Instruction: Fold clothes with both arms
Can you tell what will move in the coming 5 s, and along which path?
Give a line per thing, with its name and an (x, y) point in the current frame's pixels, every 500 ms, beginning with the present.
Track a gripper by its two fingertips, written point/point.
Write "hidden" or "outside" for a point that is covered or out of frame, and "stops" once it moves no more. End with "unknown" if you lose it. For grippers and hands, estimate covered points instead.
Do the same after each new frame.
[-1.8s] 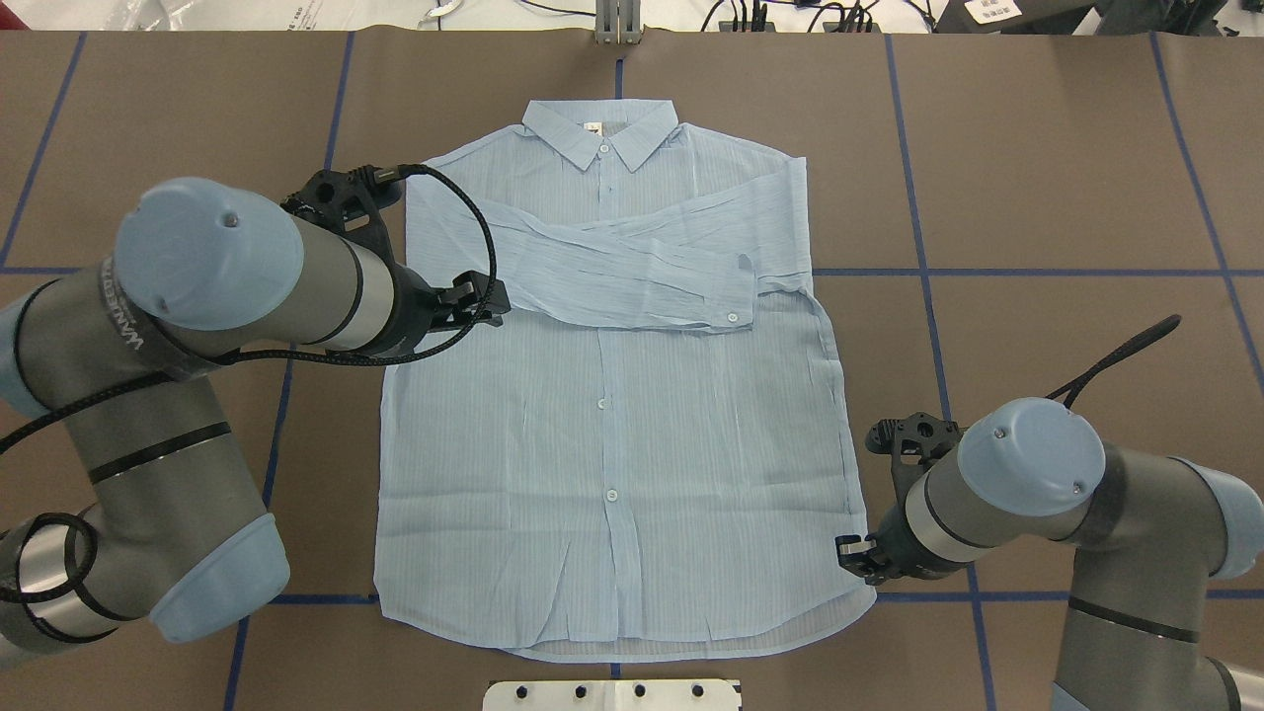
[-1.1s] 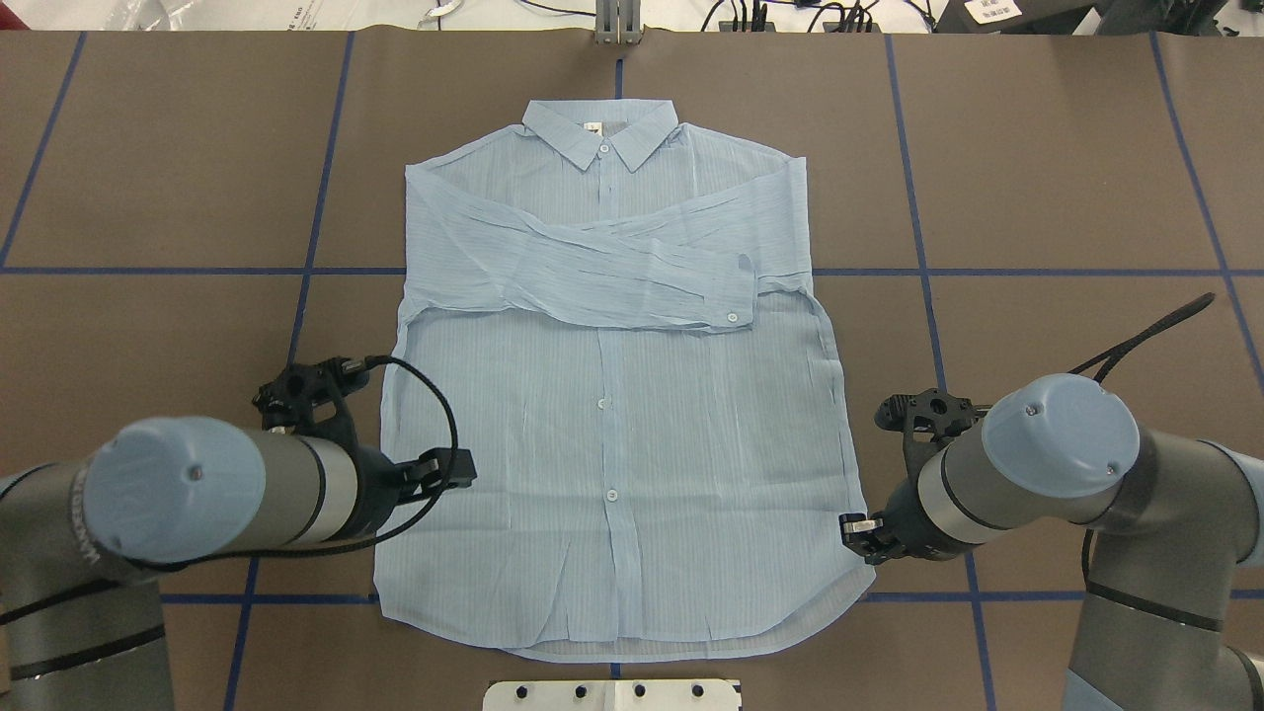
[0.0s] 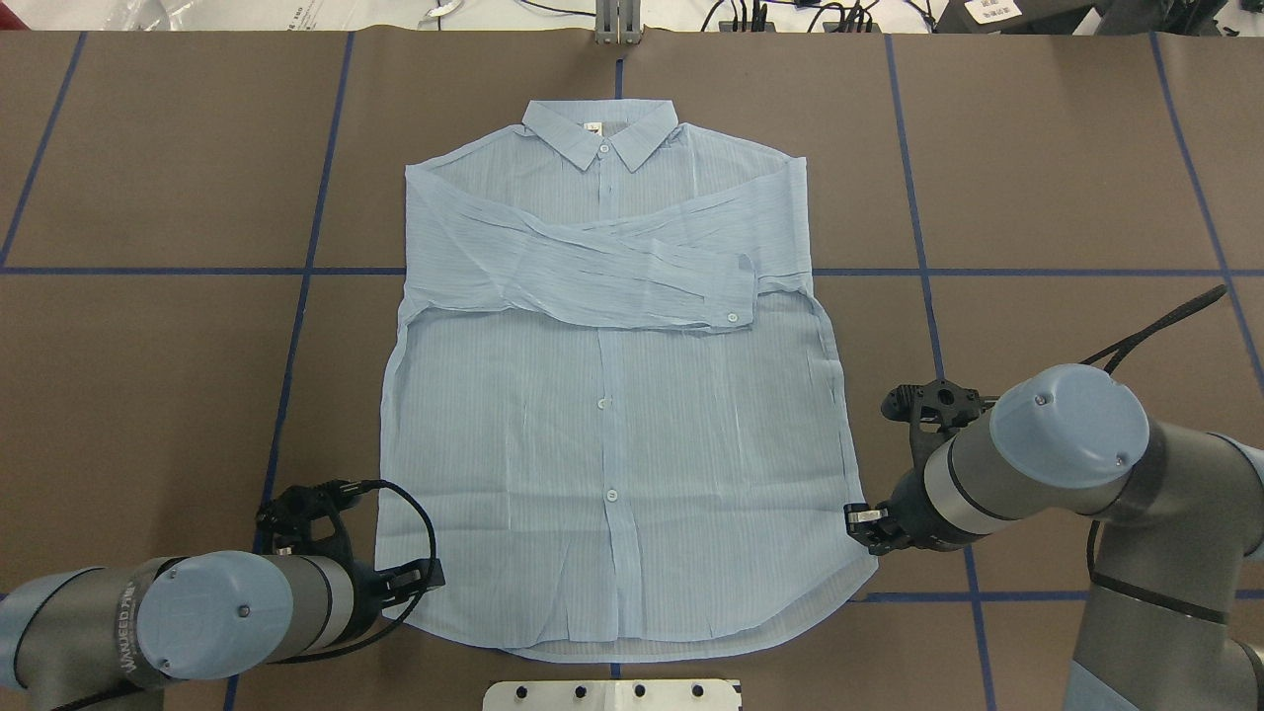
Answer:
light blue shirt: (616, 391) (616, 391) (616, 391) (616, 389) (616, 376) (616, 331) (614, 307) (609, 281) (607, 258) (606, 248) (605, 244)
robot's left gripper: (361, 602)/(430, 579) (371, 599)/(424, 582) (387, 595)/(413, 586) (400, 589)/(401, 588) (396, 568)/(397, 568) (371, 487)/(372, 486) (375, 418)/(375, 418) (371, 318)/(372, 318) (375, 226)/(375, 226) (372, 182)/(372, 182) (385, 175)/(386, 175)
robot's right gripper: (873, 545)/(873, 545) (876, 542)/(876, 542) (879, 539)/(879, 539) (880, 537)/(880, 537) (887, 502)/(887, 502) (889, 466)/(889, 466) (863, 396)/(863, 396) (855, 287)/(855, 287) (841, 189)/(841, 189) (810, 126)/(810, 126) (815, 135)/(815, 135)

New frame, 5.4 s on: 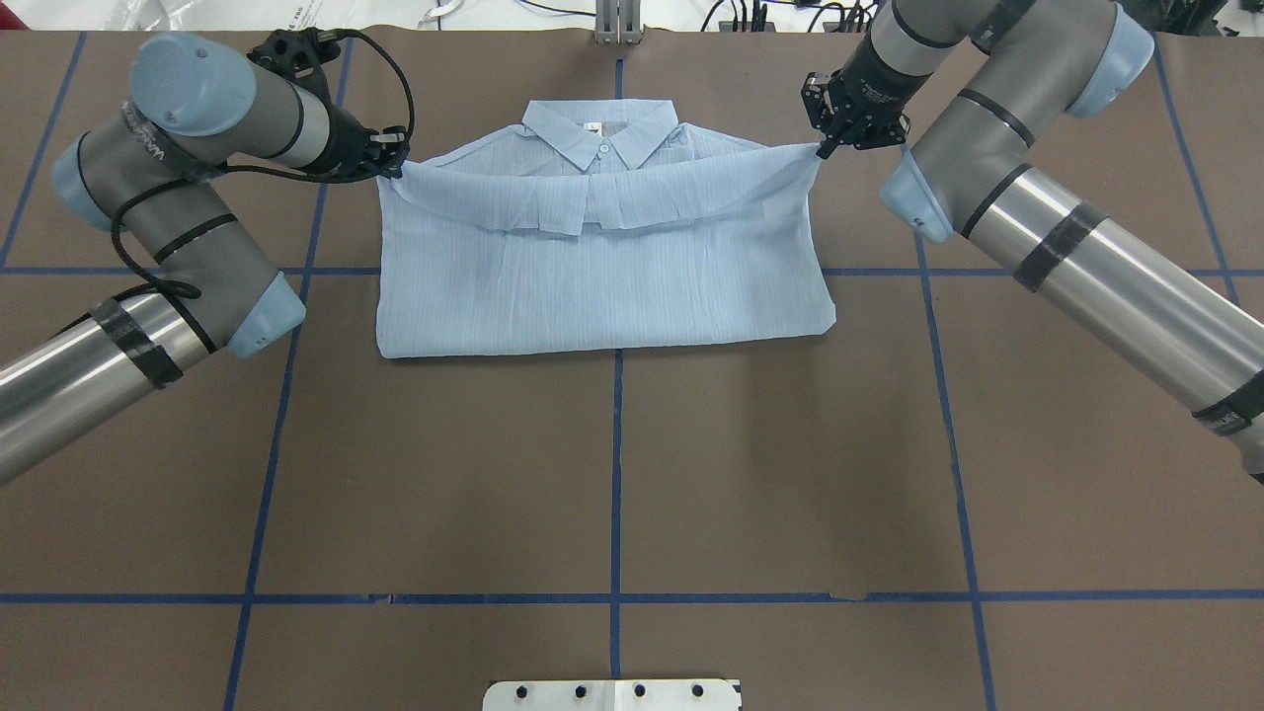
light blue shirt: (604, 241) (604, 241) (604, 241) (604, 241) (604, 241) (604, 241) (604, 241) (604, 241) (620, 251) (679, 288) (727, 339)
robot's left gripper: (396, 171)/(397, 171) (395, 173)/(396, 173) (372, 176)/(420, 161) (364, 173)/(426, 153) stops
robot's right gripper: (822, 153)/(822, 153) (821, 161)/(821, 161) (802, 150)/(830, 163) (784, 151)/(847, 180) (790, 233)/(853, 258) (784, 289)/(845, 308) (791, 299)/(844, 315) (812, 310)/(815, 311) (824, 318)/(824, 318) (895, 365)/(895, 365) (931, 474)/(931, 474)

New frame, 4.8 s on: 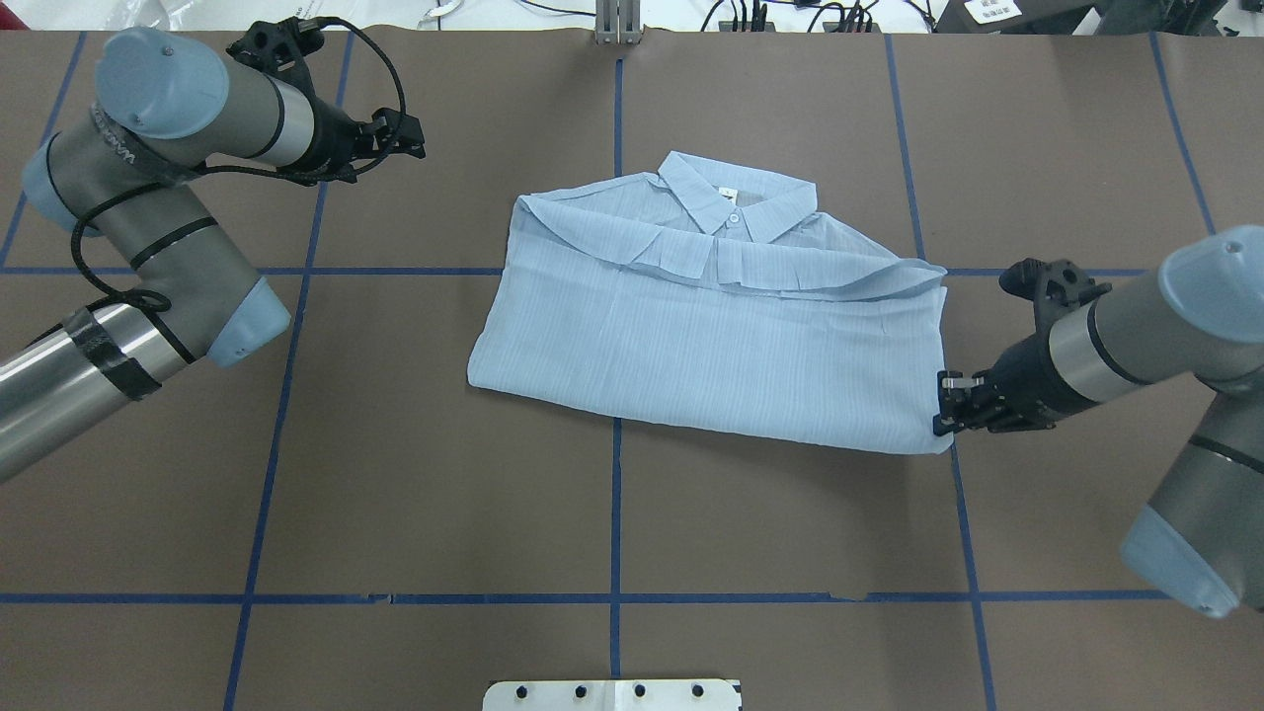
light blue shirt: (719, 314) (746, 392) (772, 469) (778, 486) stops
robot's left gripper: (357, 173)/(420, 152) (356, 174)/(419, 152) (352, 175)/(415, 153) (354, 176)/(416, 154) (359, 182)/(422, 160) (383, 207)/(446, 177) (440, 279)/(504, 243) (482, 345)/(546, 309) (484, 363)/(544, 331) (495, 377)/(552, 348) (504, 385)/(560, 357)
robot's right gripper: (934, 427)/(935, 427) (915, 608)/(915, 608) outside (862, 696)/(911, 694) (829, 566)/(905, 571) (852, 470)/(926, 485) (872, 418)/(945, 439) (876, 406)/(948, 428) stops

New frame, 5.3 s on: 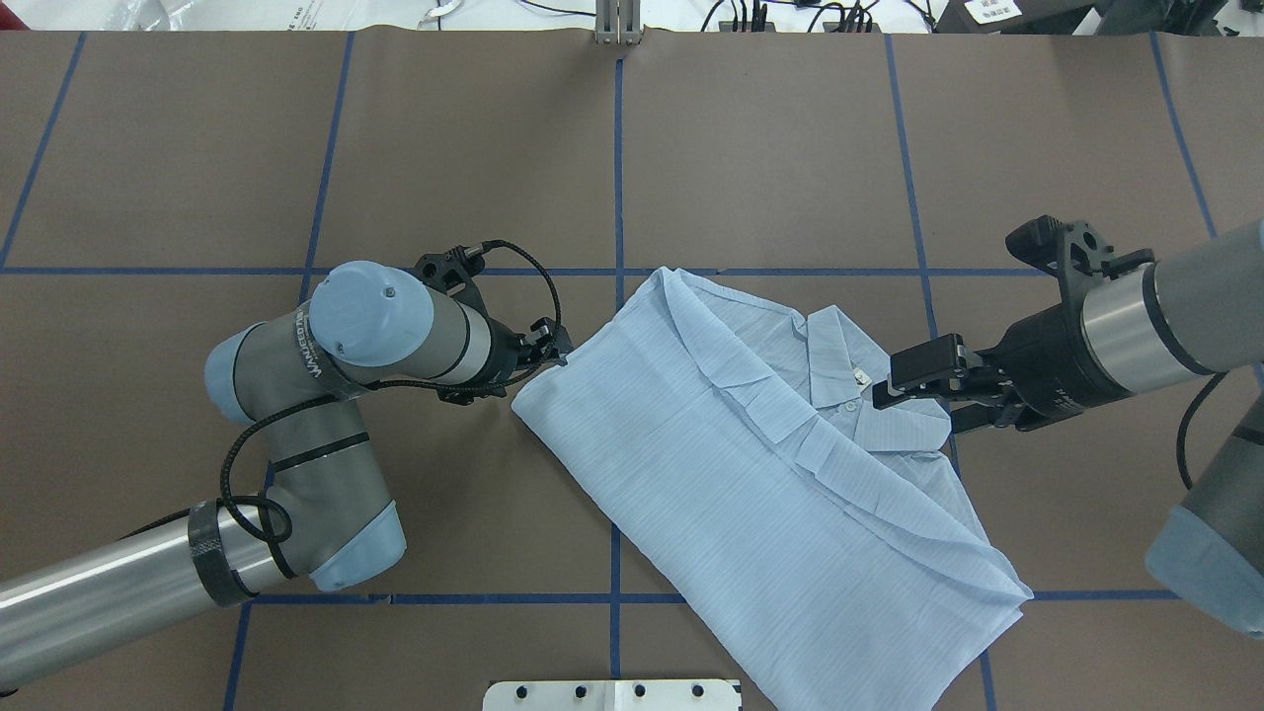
light blue shirt: (778, 486) (778, 486) (778, 486) (779, 486) (780, 486) (777, 483) (723, 458) (680, 412) (656, 374) (653, 365) (652, 363)
robot's left gripper: (505, 386)/(561, 359) (508, 391)/(564, 364) (512, 407)/(567, 381) (519, 406)/(569, 382) (544, 395)/(559, 388) (532, 376)/(533, 376) (495, 303)/(496, 303) (515, 204)/(515, 204) (523, 155)/(523, 155) (526, 147)/(527, 147) (527, 143)/(528, 142)
robot's right gripper: (876, 399)/(948, 422) (876, 391)/(948, 415) (877, 389)/(949, 413) (881, 384)/(953, 408) (885, 383)/(956, 408) (888, 383)/(960, 408) (888, 381)/(960, 406) (892, 374)/(963, 400) stops

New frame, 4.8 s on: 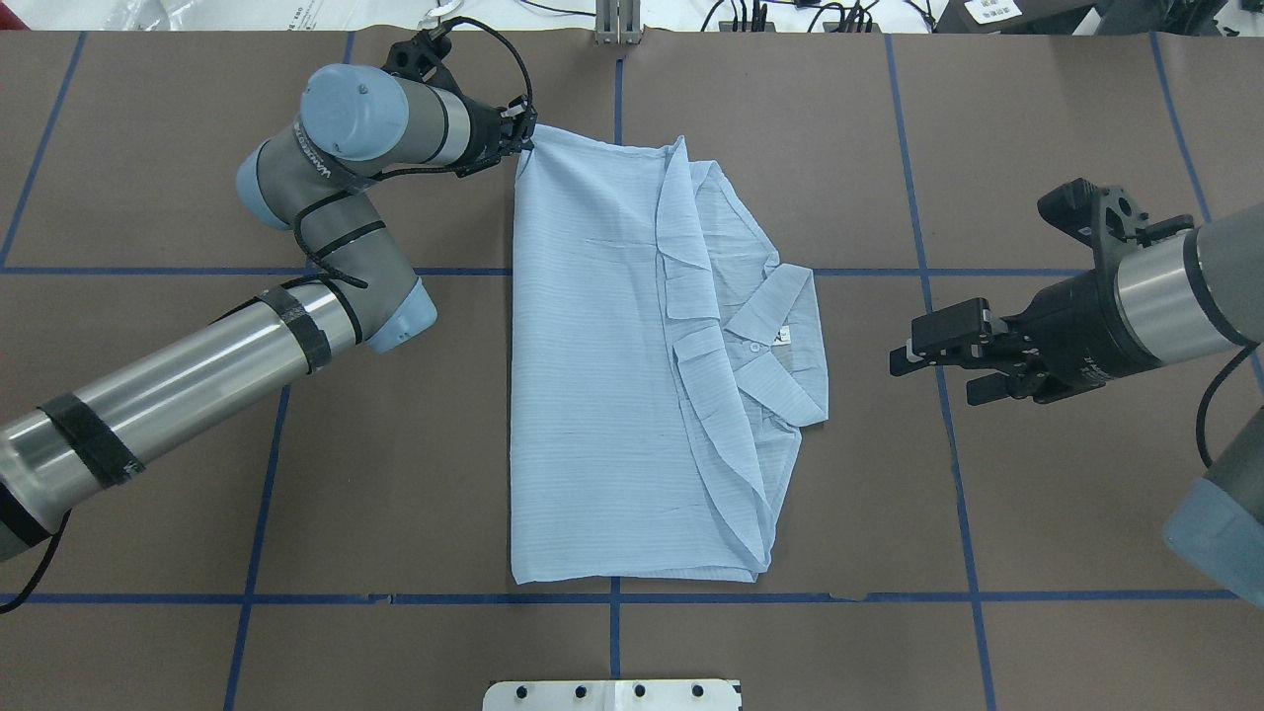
robot's left gripper: (527, 144)/(527, 144) (526, 143)/(531, 140) (495, 145)/(543, 110) (457, 142)/(511, 106) (409, 174)/(468, 139) (400, 184)/(463, 148) (406, 192)/(469, 156) (409, 197)/(471, 161) (413, 205)/(475, 170) (416, 209)/(478, 174) (422, 216)/(484, 182)
robot's right gripper: (892, 366)/(963, 393) (897, 360)/(968, 387) (898, 351)/(969, 379) (860, 339)/(931, 365) (772, 367)/(853, 375) (720, 487)/(799, 462) (715, 538)/(785, 502) (711, 548)/(780, 510) (716, 546)/(783, 508) (722, 539)/(788, 501) (732, 525)/(798, 488)

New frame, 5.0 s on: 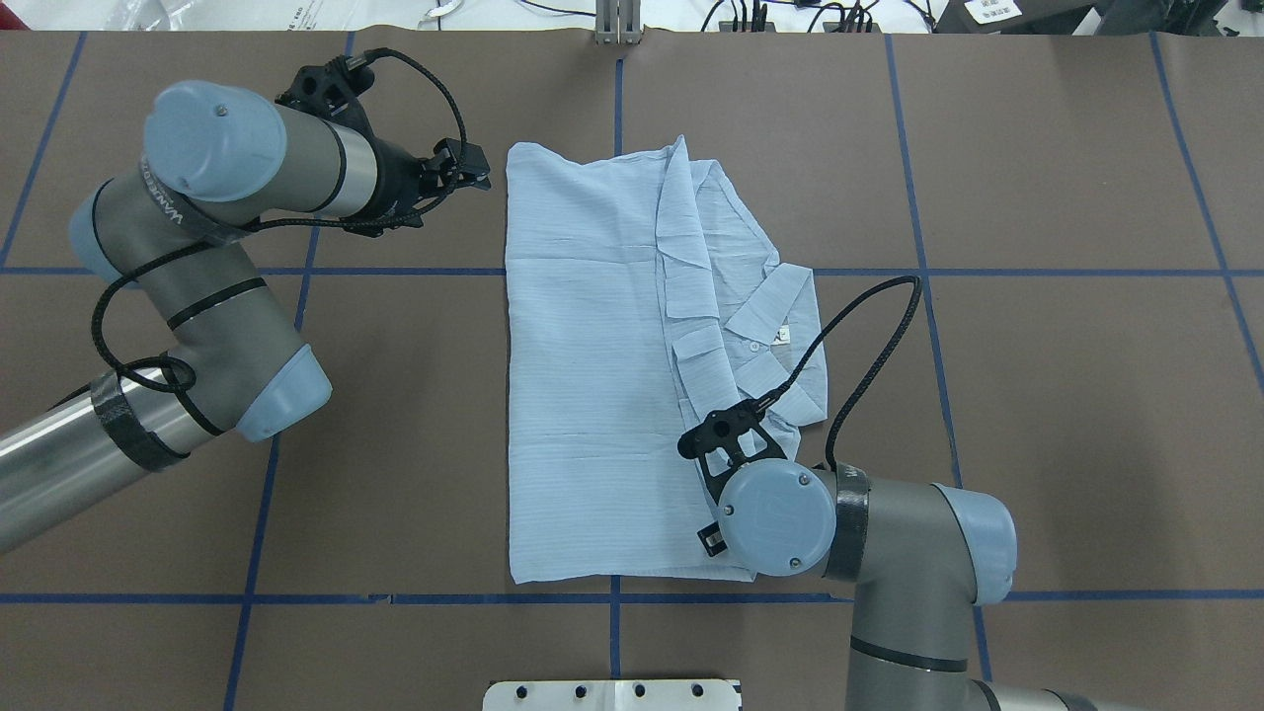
robot's left gripper: (422, 216)/(484, 182) (427, 215)/(489, 182) (434, 213)/(496, 179) (435, 212)/(498, 178) (434, 212)/(497, 179) (435, 212)/(498, 179) (435, 226)/(498, 193) (427, 310)/(492, 279) (460, 428)/(527, 387) (487, 545)/(555, 501) (501, 570)/(567, 529)
robot's right gripper: (731, 526)/(797, 488) (748, 501)/(815, 466) (792, 472)/(861, 440) (849, 440)/(918, 408) (878, 423)/(947, 391) (850, 397)/(921, 366) (783, 386)/(854, 357) (775, 389)/(849, 366) (785, 394)/(861, 376) (793, 402)/(870, 383) (793, 401)/(870, 383)

